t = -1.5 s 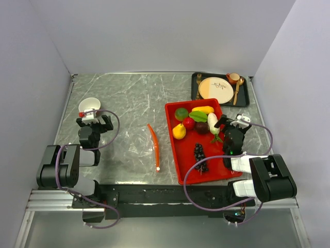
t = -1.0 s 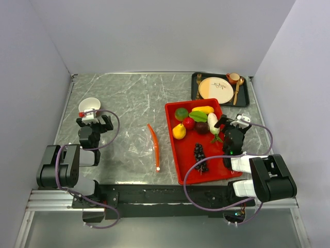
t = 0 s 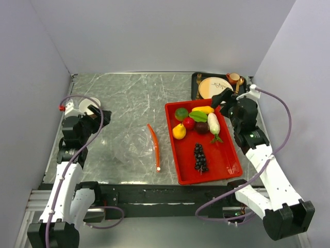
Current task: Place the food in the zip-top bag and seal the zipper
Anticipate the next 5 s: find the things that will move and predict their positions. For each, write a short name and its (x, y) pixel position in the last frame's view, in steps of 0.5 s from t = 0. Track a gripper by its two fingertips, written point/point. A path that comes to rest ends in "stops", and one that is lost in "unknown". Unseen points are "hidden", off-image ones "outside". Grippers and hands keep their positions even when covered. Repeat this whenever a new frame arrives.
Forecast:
clear zip-top bag with orange zipper: (135, 149) (135, 149) (135, 149) (134, 149) (133, 150) (133, 150) (132, 150) (131, 150) (132, 150) (133, 149) (139, 142)
robot's left gripper: (97, 120)/(110, 112) (128, 133)/(143, 131) (144, 141)/(162, 140) (121, 153)/(137, 145) (110, 162)/(124, 149) (109, 164)/(123, 152) (117, 153)/(119, 151) (117, 155)/(117, 155) (118, 155)/(118, 155) (116, 157)/(116, 157) (113, 158)/(115, 156)
robot's right gripper: (214, 97)/(229, 105) (200, 115)/(212, 121) (198, 118)/(208, 122) (167, 133)/(176, 132) (155, 143)/(163, 142) (151, 143)/(159, 142) (151, 141)/(154, 141) (151, 140)/(153, 140) (150, 143)/(153, 143) (154, 139)/(154, 139) (162, 124)/(162, 124)

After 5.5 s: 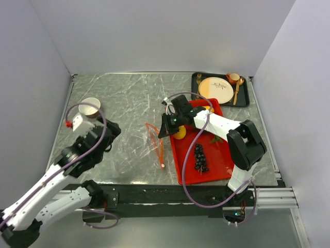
clear zip-top bag with orange zipper: (137, 148) (139, 149) (139, 149) (138, 149) (137, 150) (136, 149) (127, 143) (119, 145) (119, 147) stops
robot's left gripper: (103, 138)/(117, 124) (111, 135)/(125, 126) (116, 138)/(129, 132) (121, 135)/(121, 135) (111, 135)/(111, 135) (101, 131)/(107, 126) (101, 127)/(114, 118) (103, 130)/(116, 121) (111, 134)/(125, 127) (140, 140)/(157, 137) (138, 146)/(154, 144)
robot's right gripper: (159, 137)/(159, 137) (162, 137)/(162, 137) (161, 137)/(161, 137) (161, 137)/(161, 137) (165, 141)/(165, 141) (163, 141)/(163, 141) (150, 134)/(150, 134) (140, 137)/(140, 137) (142, 131)/(156, 132) (185, 123)/(198, 128) (189, 121)/(202, 126)

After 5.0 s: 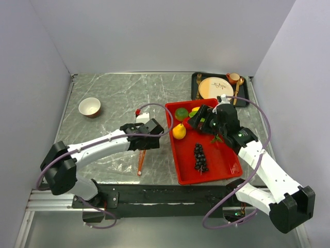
clear zip-top bag with orange zipper: (120, 148) (120, 148) (125, 150) (129, 148) (133, 147) (134, 146) (136, 145) (138, 144) (140, 143) stops
bunch of dark grapes: (201, 158) (201, 158) (201, 158) (201, 158) (200, 158) (198, 157) (188, 147) (177, 136) (168, 135) (166, 135) (165, 135)
robot's left gripper: (137, 146)/(154, 144) (139, 149)/(152, 148) (148, 146)/(148, 146) (147, 136)/(147, 136) (152, 135)/(152, 135) (154, 135)/(154, 135) (153, 133)/(153, 133) (154, 131)/(154, 131) (158, 130)/(158, 130) (159, 130)/(159, 130) (161, 133)/(161, 133)
robot's right gripper: (189, 121)/(202, 126) (190, 122)/(203, 127) (191, 124)/(203, 128) (194, 139)/(207, 144) (194, 154)/(208, 158) (199, 157)/(201, 158) (193, 140)/(193, 140) (180, 129)/(180, 129) (170, 130)/(170, 130) (167, 134)/(167, 134) (165, 129)/(166, 129)

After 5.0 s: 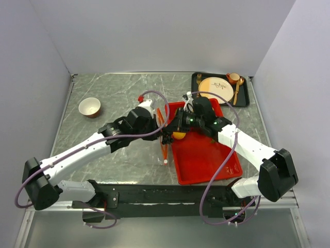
clear zip-top bag with orange zipper: (142, 144) (143, 143) (142, 140) (141, 139) (132, 145) (126, 149) (125, 150) (125, 150) (127, 147) (122, 145) (117, 147)
bunch of dark grapes: (164, 135) (163, 135) (162, 137) (164, 139) (162, 141) stops
robot's left gripper: (161, 133)/(161, 133) (161, 134)/(161, 134) (157, 130)/(157, 130) (153, 129)/(153, 129) (149, 134)/(149, 134) (143, 140)/(143, 140) (141, 142)/(141, 142) (142, 141)/(142, 141) (128, 144)/(128, 144) (125, 139)/(126, 139) (124, 140)/(124, 140)
robot's right gripper: (165, 129)/(166, 129) (161, 131)/(161, 132) (155, 132)/(163, 133) (156, 137)/(161, 137) (164, 136)/(171, 136) (159, 139)/(167, 139) (146, 140)/(153, 140) (144, 143)/(144, 144) (154, 139)/(154, 139) (152, 138)/(162, 137) (155, 135)/(165, 132)

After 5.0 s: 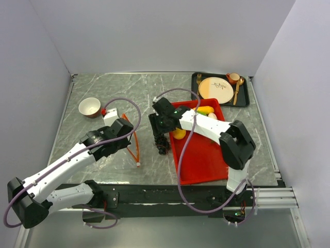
clear zip-top bag with orange zipper: (117, 147) (117, 147) (117, 147) (117, 147) (122, 145) (125, 144) (128, 140) (131, 139) (135, 143) stops
bunch of dark grapes: (161, 142) (161, 142) (162, 142) (158, 137) (151, 140) (147, 143) (148, 140) (148, 137) (140, 151) (137, 153) (136, 150)
robot's left gripper: (124, 140)/(124, 140) (123, 140)/(123, 140) (124, 140)/(124, 140) (126, 139)/(126, 139) (131, 137)/(131, 137) (139, 134)/(139, 134) (141, 136)/(141, 136) (145, 138)/(145, 138) (144, 135)/(144, 135) (138, 133)/(138, 133) (135, 133)/(135, 133)
robot's right gripper: (155, 135)/(165, 132) (154, 143)/(164, 138) (157, 144)/(164, 141) (157, 139)/(157, 139) (148, 138)/(148, 138) (141, 146)/(141, 146) (145, 139)/(145, 139) (141, 133)/(142, 133) (141, 132)/(149, 131) (153, 136)/(162, 135) (152, 143)/(160, 143)

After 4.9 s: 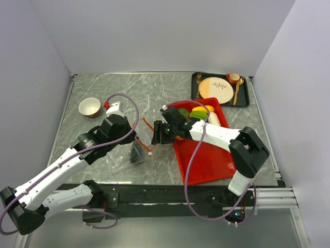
clear zip-top bag with orange zipper: (135, 144) (134, 134) (129, 127) (126, 132) (130, 143) (133, 143) stops
bunch of dark grapes: (136, 152) (136, 144) (131, 138) (123, 145) (118, 156) stops
robot's left gripper: (135, 133)/(135, 133) (134, 133)/(134, 133) (116, 122)/(116, 122) (109, 121)/(109, 121) (130, 131)/(131, 131) (142, 129)/(143, 129) (145, 129)/(145, 129) stops
robot's right gripper: (152, 143)/(161, 143) (153, 140)/(153, 140) (136, 113)/(136, 113) (138, 127)/(138, 127) (153, 143)/(157, 142) (177, 119)/(187, 121) (180, 128)/(190, 129) (176, 126)/(187, 127) (178, 127)/(186, 128) (179, 127)/(185, 128) (181, 123)/(188, 124)

